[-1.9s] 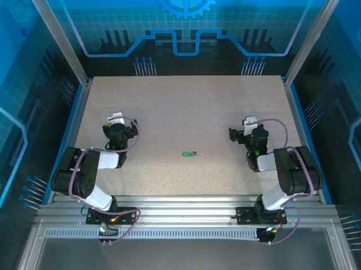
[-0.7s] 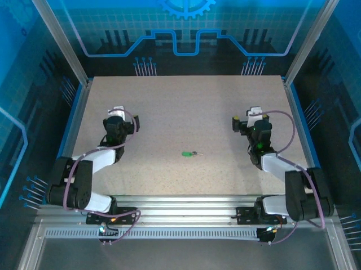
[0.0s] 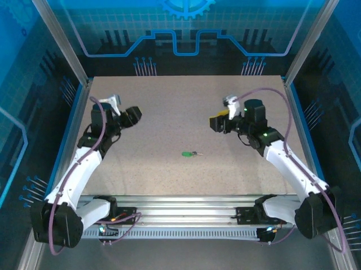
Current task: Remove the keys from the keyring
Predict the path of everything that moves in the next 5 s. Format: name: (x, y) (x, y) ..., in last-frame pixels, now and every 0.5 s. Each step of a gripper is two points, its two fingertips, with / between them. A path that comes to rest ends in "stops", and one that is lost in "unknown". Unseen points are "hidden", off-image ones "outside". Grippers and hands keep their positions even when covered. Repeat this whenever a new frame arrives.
robot's left gripper: (128, 114)/(138, 110) (147, 144)/(156, 140) (148, 147)/(157, 143) (148, 148)/(157, 144) (148, 149)/(157, 145) (147, 149)/(157, 145) (148, 141)/(157, 137) (149, 139)/(158, 136) (149, 141)/(158, 137) stops
robot's right gripper: (210, 119)/(218, 115) (196, 147)/(201, 142) (192, 152)/(197, 147) (190, 156)/(194, 151) (190, 156)/(194, 152) (192, 155)/(193, 154) (188, 142)/(191, 137) (190, 156)/(194, 150) (190, 156)/(193, 152) (190, 155)/(192, 153) (192, 154)/(193, 153)

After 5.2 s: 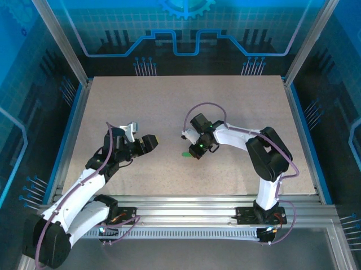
keyring with green tag: (188, 154) (189, 140) (186, 127) (187, 131) (186, 132) (187, 132) (188, 129) (190, 126) (191, 123) (192, 119) (192, 119)
robot's left gripper: (148, 144)/(158, 140) (154, 133)/(161, 130) (172, 118)/(177, 121) (177, 124)/(179, 128) (184, 128)/(184, 134) (187, 128)/(187, 133) (188, 130)/(188, 132) (188, 130)/(188, 131) (187, 124)/(187, 124) (187, 119)/(187, 119) (187, 118)/(187, 119)
robot's right gripper: (193, 154)/(193, 154) (190, 136)/(190, 136) (187, 123)/(187, 123) (189, 126)/(189, 126) (188, 128)/(189, 127) (188, 129)/(188, 128) (189, 130)/(189, 129) (190, 130)/(190, 126) (199, 130)/(208, 111) (200, 120)/(204, 111) (202, 123)/(203, 116)

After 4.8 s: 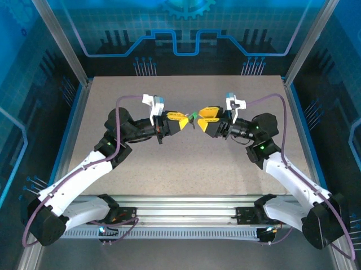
keyring with green tag: (193, 116) (189, 122) (190, 123) (190, 127) (189, 128) (189, 125) (189, 122) stops
robot's right gripper: (199, 121)/(200, 113) (198, 128)/(198, 120) (192, 131)/(190, 124) (192, 127)/(191, 125) (193, 126)/(193, 126) (193, 125)/(193, 123) (194, 126)/(194, 119) (193, 128)/(192, 122) (191, 128)/(190, 123) (189, 129)/(188, 125) (189, 126)/(189, 125)

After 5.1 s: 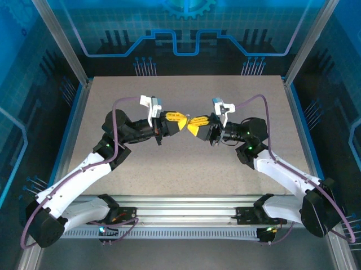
robot's left gripper: (187, 119)/(187, 119) (186, 118)/(187, 119) (186, 118)/(186, 119) (186, 119)/(186, 119) (186, 119)/(186, 120) (186, 119)/(187, 119) (187, 119)/(187, 120) (187, 119)/(187, 119) (187, 123)/(188, 123) (182, 121)/(186, 129) (187, 120)/(192, 132)
robot's right gripper: (189, 126)/(189, 125) (190, 126)/(188, 122) (189, 123)/(189, 122) (190, 123)/(190, 123) (190, 124)/(190, 124) (191, 124)/(191, 124) (191, 125)/(191, 125) (191, 125)/(191, 125) (196, 118)/(196, 118) (191, 120)/(191, 120) (189, 122)/(189, 122)

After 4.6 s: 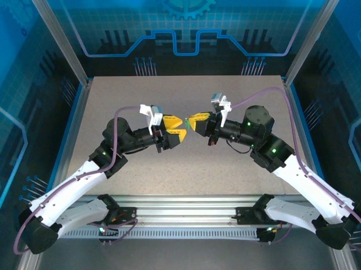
keyring with green tag: (187, 124) (187, 123) (186, 123) (186, 123) (186, 122) (186, 122) (187, 123) (188, 124) (191, 126) (192, 134) (190, 135)
silver key: (190, 120) (190, 120) (189, 120) (189, 119) (190, 119) (190, 119) (191, 121) (193, 123) (195, 124) (196, 132) (195, 137)
robot's left gripper: (182, 121)/(186, 131) (189, 120)/(193, 132) (191, 115)/(196, 129) (194, 121)/(195, 125) (192, 117)/(195, 127) (193, 122)/(194, 125) (193, 126)/(194, 128) (192, 122)/(194, 130) (193, 121)/(195, 129) (186, 128)/(191, 141) (187, 123)/(194, 137)
robot's right gripper: (191, 119)/(191, 119) (189, 122)/(189, 122) (188, 121)/(188, 121) (188, 119)/(188, 119) (189, 120)/(189, 120) (189, 120)/(189, 120) (191, 122)/(191, 122) (193, 125)/(193, 125) (195, 125)/(195, 125) (197, 134)/(197, 134) (194, 135)/(194, 135)

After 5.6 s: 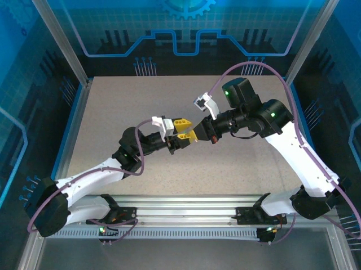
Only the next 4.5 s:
robot's left gripper: (192, 123)/(195, 132) (193, 127)/(193, 128) (192, 128)/(192, 129) (193, 127)/(194, 128) (194, 128)/(194, 128) (194, 129)/(194, 130) (194, 127)/(194, 128) (193, 128)/(194, 129) (191, 128)/(192, 128) (190, 132)/(191, 133)

